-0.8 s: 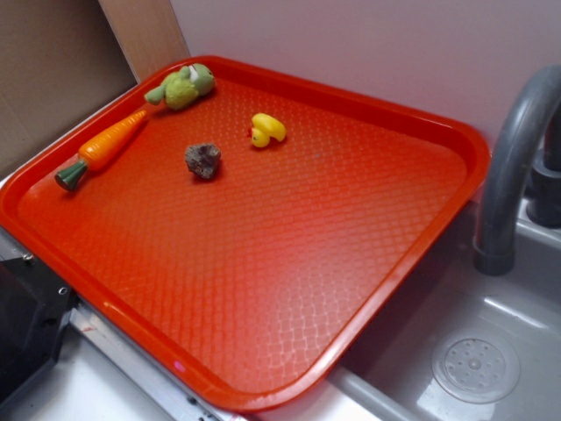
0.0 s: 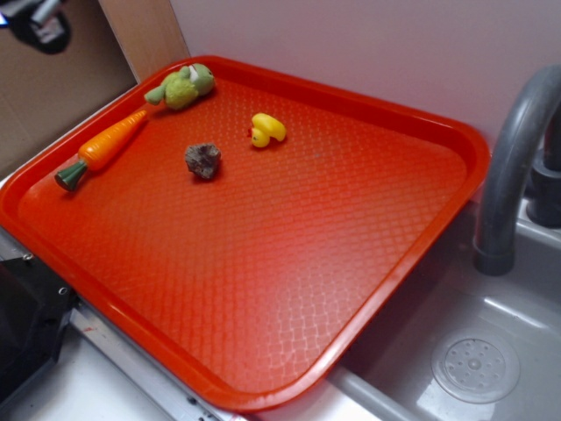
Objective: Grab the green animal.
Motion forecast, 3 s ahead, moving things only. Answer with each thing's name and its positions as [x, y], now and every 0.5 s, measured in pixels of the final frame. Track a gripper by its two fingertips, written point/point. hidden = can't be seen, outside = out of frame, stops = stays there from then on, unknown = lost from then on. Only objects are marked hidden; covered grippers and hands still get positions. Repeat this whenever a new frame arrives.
green plush animal: [182, 87] [182, 87] [182, 87] [182, 86] [174, 87] [144, 76] [103, 37]
robot's right gripper: [26, 14]/[66, 37] [119, 19]/[138, 48] [176, 62]/[193, 92] [204, 73]/[224, 98] [207, 75]/[221, 98] [184, 61]/[195, 87] [119, 17]/[138, 37]

